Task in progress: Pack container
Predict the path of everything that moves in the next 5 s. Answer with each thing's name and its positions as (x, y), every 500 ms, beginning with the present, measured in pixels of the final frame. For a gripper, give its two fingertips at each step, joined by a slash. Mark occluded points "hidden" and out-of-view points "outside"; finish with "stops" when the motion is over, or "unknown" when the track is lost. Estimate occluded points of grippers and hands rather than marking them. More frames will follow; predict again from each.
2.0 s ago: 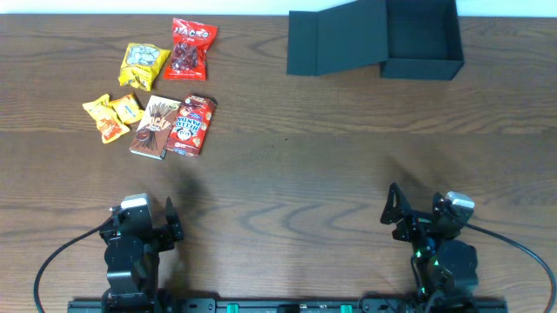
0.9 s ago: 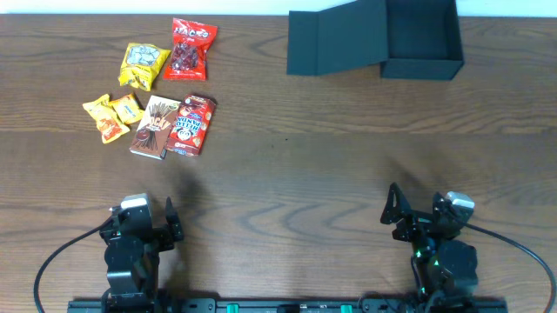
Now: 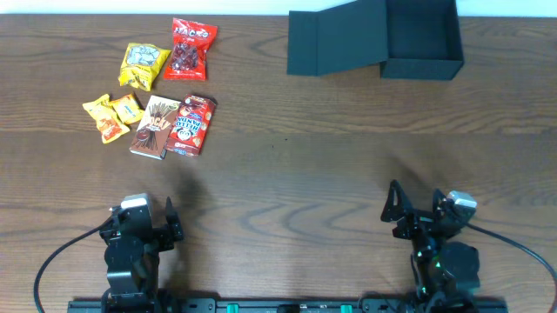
dark box with hinged lid: (377, 40) (377, 40) (377, 40) (377, 40) (377, 40) (377, 40) (363, 46) (339, 57) (316, 67) (296, 72) (298, 73)
robot's right gripper: (394, 182)/(432, 190) (381, 173)/(396, 178) (358, 116)/(391, 129) (393, 48)/(416, 78) (431, 51)/(436, 81) (430, 54)/(432, 79) (423, 67)/(425, 78) (396, 70)/(397, 75) (370, 78)/(372, 85) (346, 92)/(356, 108) (366, 17)/(411, 14)

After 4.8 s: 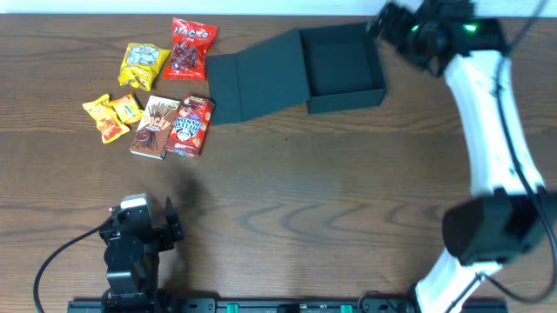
dark box with hinged lid: (298, 73) (298, 73) (298, 73) (298, 73) (317, 71) (332, 81) (331, 94) (318, 96) (312, 97) stops
robot's right gripper: (370, 20)/(403, 42) (350, 60)/(386, 45) (327, 95)/(351, 68) (324, 109)/(343, 86) (329, 102)/(333, 98) (310, 112)/(310, 112) (300, 111)/(300, 111) (275, 115)/(275, 115) (270, 113)/(270, 113) (270, 112)/(270, 112) (254, 113)/(278, 115)

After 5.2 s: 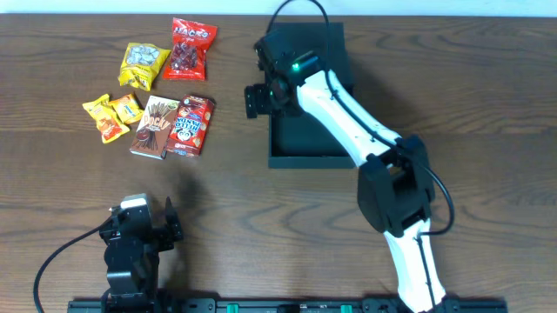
red Hacks candy bag: (189, 50) (189, 50) (189, 50) (189, 50) (189, 50) (189, 50) (189, 50) (189, 47) (188, 45) (188, 42) (222, 43)
robot's left gripper: (124, 206)/(169, 199) (124, 206)/(169, 199) (125, 206)/(170, 199) (142, 178)/(168, 167) (137, 138)/(169, 124) (132, 31)/(174, 26) (158, 26)/(194, 29) (180, 45)/(213, 48) (188, 48)/(201, 48) (191, 38)/(195, 37) (221, 35)/(225, 34)
robot's right gripper: (246, 108)/(279, 106) outside outside outside outside (322, 44)/(362, 35) (321, 61)/(360, 54) (318, 62)/(356, 54) (318, 59)/(356, 51) (321, 52)/(359, 44) (416, 30)/(455, 40)

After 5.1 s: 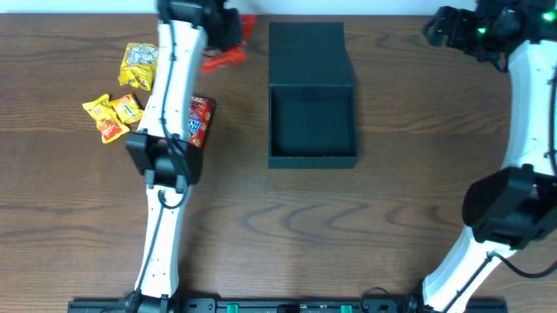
red Hacks candy bag: (226, 43) (282, 84) (301, 102) (301, 113) (297, 126) (294, 129) (287, 129) stops
robot's left gripper: (233, 39)/(237, 39) (288, 77)/(292, 76) (302, 97)/(306, 97) (302, 112)/(306, 113) (289, 119)/(321, 122) (315, 113)/(316, 113) (305, 132)/(305, 132) (301, 130)/(301, 131) (325, 107)/(326, 107) (335, 113)/(336, 113) (345, 118)/(346, 118)
robot's right gripper: (426, 29)/(465, 40) (454, 15)/(493, 28) (468, 26)/(503, 44) (481, 31)/(516, 46) stops

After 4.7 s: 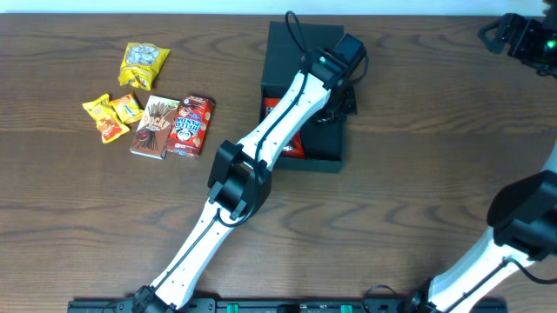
brown Pocky box: (155, 127) (155, 127) (155, 127) (155, 127) (155, 127) (155, 127) (155, 127) (156, 127) (163, 128) (169, 130) (173, 130)
red Hello Panda box: (191, 126) (191, 126) (191, 126) (191, 126) (191, 126) (191, 126) (191, 126) (192, 126) (199, 127) (205, 127) (210, 128)
robot's left gripper: (340, 119)/(340, 118) (342, 116)/(343, 116) (268, 61)/(269, 61) (213, 57)/(214, 57) (145, 113)/(146, 113) (146, 129)/(183, 132) (137, 120)/(171, 121) (132, 121)/(165, 120) (149, 125)/(179, 127) (154, 127)/(184, 131) (160, 129)/(192, 135)
robot's right gripper: (481, 31)/(516, 45) (481, 31)/(516, 45) (480, 31)/(516, 45) (480, 31)/(516, 45) (473, 31)/(508, 45) (473, 32)/(509, 43) (473, 30)/(510, 41) (470, 33)/(507, 44) (463, 32)/(499, 42) stops

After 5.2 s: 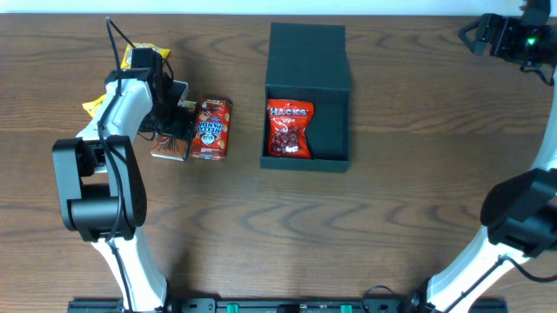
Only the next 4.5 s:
brown Pocky box: (174, 130) (174, 130) (174, 127) (191, 84) (286, 91) (327, 125) (327, 130) stops
robot's left gripper: (160, 129)/(192, 136) (162, 130)/(192, 136) (165, 131)/(187, 134) (173, 84)/(196, 87) (280, 89)/(305, 95) (315, 125)/(338, 128) (300, 117)/(333, 118) (184, 61)/(220, 50) (147, 56)/(187, 44) (147, 55)/(187, 43)
robot's right gripper: (460, 32)/(496, 41) (460, 32)/(496, 41) (460, 32)/(496, 41) (461, 30)/(497, 40) (469, 31)/(509, 40) (491, 35)/(532, 48) (497, 42)/(520, 50) (381, 59)/(381, 59) (318, 127)/(318, 127) (322, 140)/(322, 140)

